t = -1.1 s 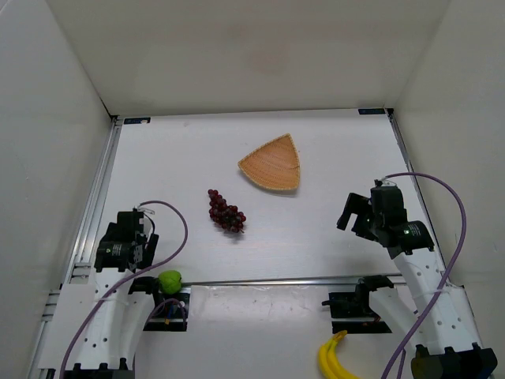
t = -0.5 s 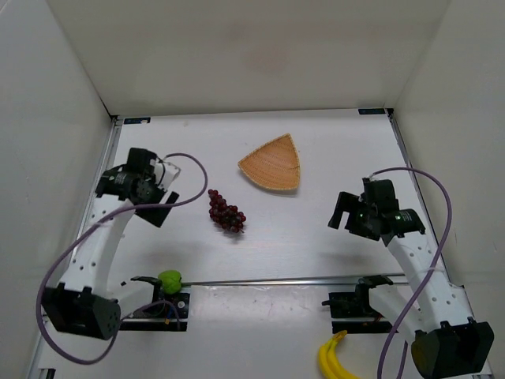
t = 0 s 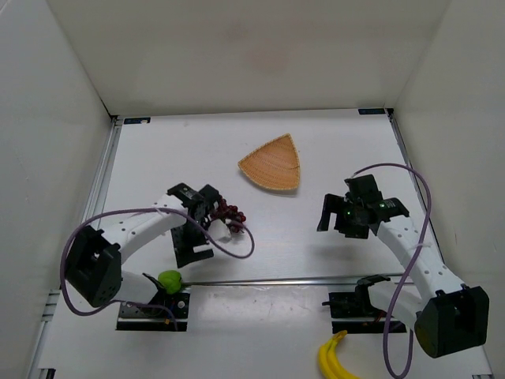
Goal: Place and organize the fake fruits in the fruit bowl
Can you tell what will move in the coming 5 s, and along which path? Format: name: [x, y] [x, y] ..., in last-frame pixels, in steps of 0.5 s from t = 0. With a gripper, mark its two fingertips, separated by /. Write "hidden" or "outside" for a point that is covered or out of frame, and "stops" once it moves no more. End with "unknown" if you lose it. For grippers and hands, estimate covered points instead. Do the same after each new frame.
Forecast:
green apple: [170, 282] [170, 282] [168, 280] [193, 252] hidden [267, 164] hidden [282, 168] [282, 168] [283, 169] [284, 172]
bunch of dark red grapes: [226, 213] [226, 213] [226, 213] [226, 213] [226, 213] [226, 213] [226, 213] [230, 215] [232, 213] [258, 165] [263, 163]
robot's left gripper: [175, 242]/[180, 267] [178, 265]/[177, 288] [169, 272]/[170, 291] [190, 250]/[193, 268] [254, 161]/[264, 178] [263, 144]/[278, 162] [214, 122]/[235, 140] [117, 179]/[146, 188] [113, 213]/[142, 217] [116, 219]/[145, 222] [121, 223]/[149, 225]
robot's right gripper: [318, 228]/[345, 234] [318, 230]/[345, 235] [319, 230]/[346, 235] [319, 229]/[346, 233] [319, 215]/[346, 223] [320, 202]/[346, 208] [262, 196]/[285, 185] [219, 218]/[236, 202] [225, 213]/[227, 212] [265, 140]/[270, 140] [261, 150]/[273, 153]

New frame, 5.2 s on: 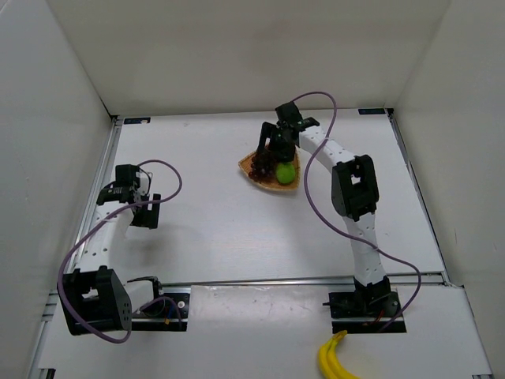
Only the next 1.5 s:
robot's left gripper: [121, 223]/[149, 226] [121, 218]/[149, 220] [109, 217]/[140, 216] [98, 228]/[128, 222]
robot's right gripper: [257, 154]/[277, 160] [274, 115]/[298, 123] [345, 188]/[366, 204] [353, 198]/[375, 216]

